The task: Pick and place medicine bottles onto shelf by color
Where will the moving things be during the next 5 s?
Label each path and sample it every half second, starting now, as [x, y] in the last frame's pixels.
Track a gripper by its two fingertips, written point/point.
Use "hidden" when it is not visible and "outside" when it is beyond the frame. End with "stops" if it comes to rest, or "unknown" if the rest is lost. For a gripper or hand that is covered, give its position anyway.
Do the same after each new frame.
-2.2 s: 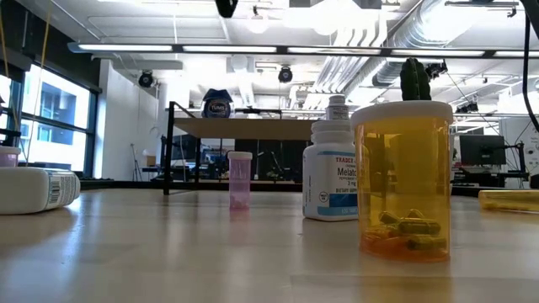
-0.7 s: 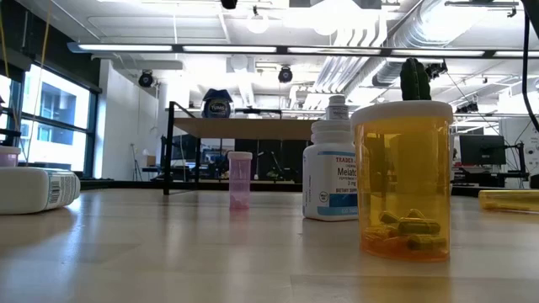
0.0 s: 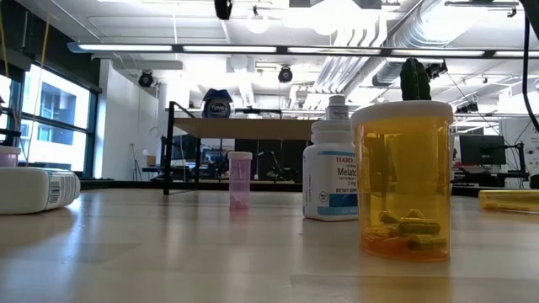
small amber pill bottle: hidden [275, 14] [271, 45] [264, 80] [259, 101] [256, 114] stops
robot's left gripper: outside [259, 4]/outside [246, 19]/[252, 6] [235, 27]/[242, 17] [233, 29]/[240, 19] [233, 29]/[240, 19] [233, 29]/[240, 20] [233, 29]/[240, 20] [233, 29]/[240, 20] [233, 29]/[240, 20] [229, 41]/[235, 33]
robot's right gripper: outside outside [271, 33]/[273, 36] [260, 71]/[262, 73] [250, 94]/[252, 96] [249, 104]/[251, 106] [251, 106]/[253, 108] [251, 108]/[254, 109] [252, 108]/[255, 110] [251, 107]/[256, 111] [250, 83]/[256, 88]

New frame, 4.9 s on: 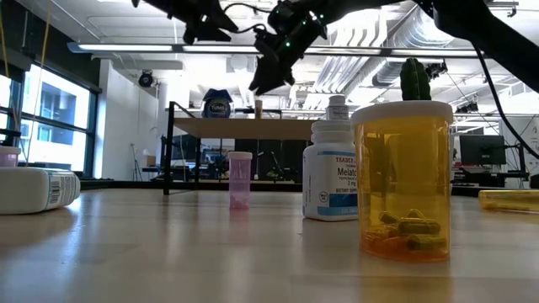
pink pill bottle: [4, 173] [4, 173] [4, 173] [4, 173] [4, 173] [4, 173] [4, 173] [4, 173] [4, 173] [20, 154] [48, 123]
white bottle with barcode: [35, 190] [35, 190] [35, 190] [35, 190] [35, 190] [35, 190] [35, 190] [35, 190] [35, 190] [41, 190] [50, 190]
robot's left gripper: [230, 40]/[237, 31] [222, 39]/[227, 30] [192, 58]/[192, 47] [144, 79]/[141, 65] [87, 80]/[74, 64] [33, 111]/[14, 98] [22, 129]/[3, 123] [0, 150]/outside [6, 162]/[2, 167] outside [55, 114]/[54, 111]
robot's right gripper: [249, 88]/[255, 92] [250, 72]/[257, 78] [256, 49]/[263, 56] [266, 35]/[271, 43] [269, 37]/[274, 45] [267, 35]/[272, 44] [267, 35]/[272, 44] [265, 33]/[270, 42] stops

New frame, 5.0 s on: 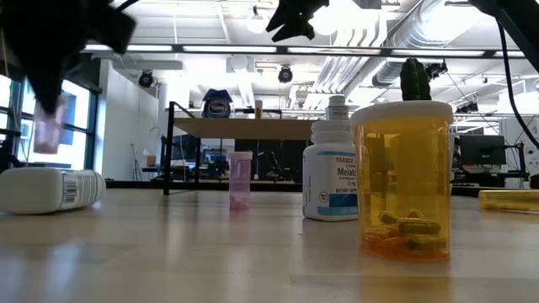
pink pill bottle: [48, 123] [118, 93] [189, 63] [202, 77] [198, 97] [195, 104] stops
robot's left gripper: [55, 114]/[54, 111] [146, 75]/[146, 70] [186, 57]/[188, 54] [199, 74]/[201, 71] [197, 92]/[197, 90] [194, 98]/[194, 97] [196, 98]/[196, 96] [197, 91]/[196, 89] [194, 66]/[195, 63] [203, 34]/[207, 23] [214, 29]/[219, 13]
robot's right gripper: [267, 30]/[272, 40] [268, 33]/[274, 41] [273, 28]/[280, 37] [275, 31]/[282, 40] [276, 31]/[282, 40] [277, 32]/[284, 41] [279, 34]/[286, 44] [284, 12]/[290, 23] [292, 3]/[298, 19] outside/[315, 9] outside

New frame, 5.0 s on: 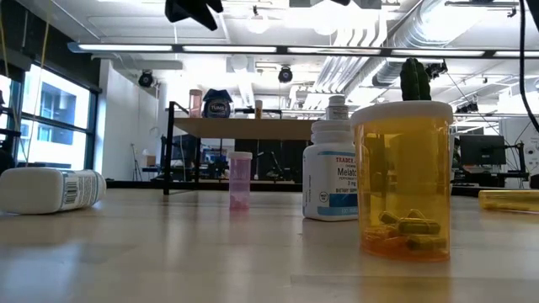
white melatonin bottle: [334, 172] [334, 172] [334, 172] [334, 172] [334, 172] [334, 172] [334, 172] [334, 172] [338, 172] [336, 160] [324, 140]
robot's left gripper: [214, 29]/[219, 13] [205, 27]/[209, 10] [193, 28]/[198, 10] [177, 22]/[180, 2] [174, 21]/[177, 2] [170, 23]/[172, 5] [170, 24]/[172, 5] [169, 24]/[172, 5] [168, 24]/[170, 6] [163, 19]/[165, 1] [156, 9]/outside
robot's right gripper: outside outside/[356, 6] [371, 16]/[365, 40] [361, 15]/[351, 45] outside/[329, 13] [351, 20]/[312, 47] [348, 96]/[310, 114] [354, 124]/[316, 139] [361, 139]/[325, 153] [363, 139]/[337, 151] [332, 113]/[315, 125]

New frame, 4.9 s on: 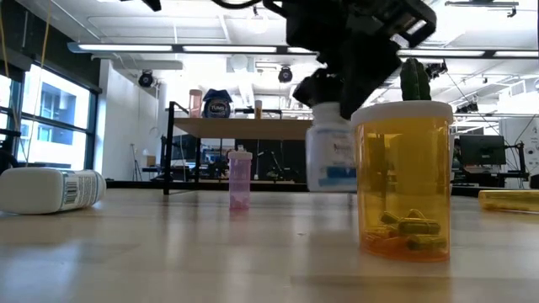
white melatonin bottle: [334, 149] [285, 103] [255, 58] [275, 60] [290, 72] [298, 99] [302, 106] stops
robot's left gripper: [157, 10]/outside [157, 8]/outside [156, 5]/outside [167, 8]/outside outside outside [211, 2]/outside [210, 4]/outside [203, 12]/[210, 2] [203, 13]/[210, 1] [200, 16]/[207, 5]
robot's right gripper: [341, 119]/[322, 131] [289, 75]/[281, 89] [261, 36]/[260, 49] [274, 35]/[275, 44] [298, 64]/[301, 68] [298, 88]/[300, 92] [299, 99]/[300, 103] [302, 101]/[303, 105] [302, 102]/[304, 106] [297, 99]/[299, 103] [293, 91]/[296, 95]

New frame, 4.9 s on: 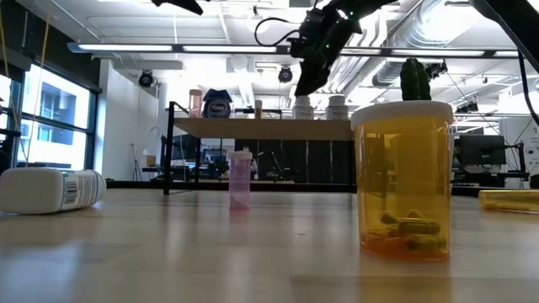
robot's left gripper: [202, 14]/[210, 2] [188, 25]/[193, 14] [150, 22]/[142, 5] [106, 10]/outside [34, 30]/outside outside outside outside outside outside outside
robot's right gripper: [294, 95]/[297, 99] [290, 80]/[294, 85] [283, 63]/[289, 69] [280, 59]/[287, 67] [282, 60]/[288, 68] [283, 60]/[289, 68] [283, 60]/[289, 68] [283, 60]/[289, 68] [284, 60]/[290, 69] [287, 62]/[292, 71] [288, 62]/[293, 71]

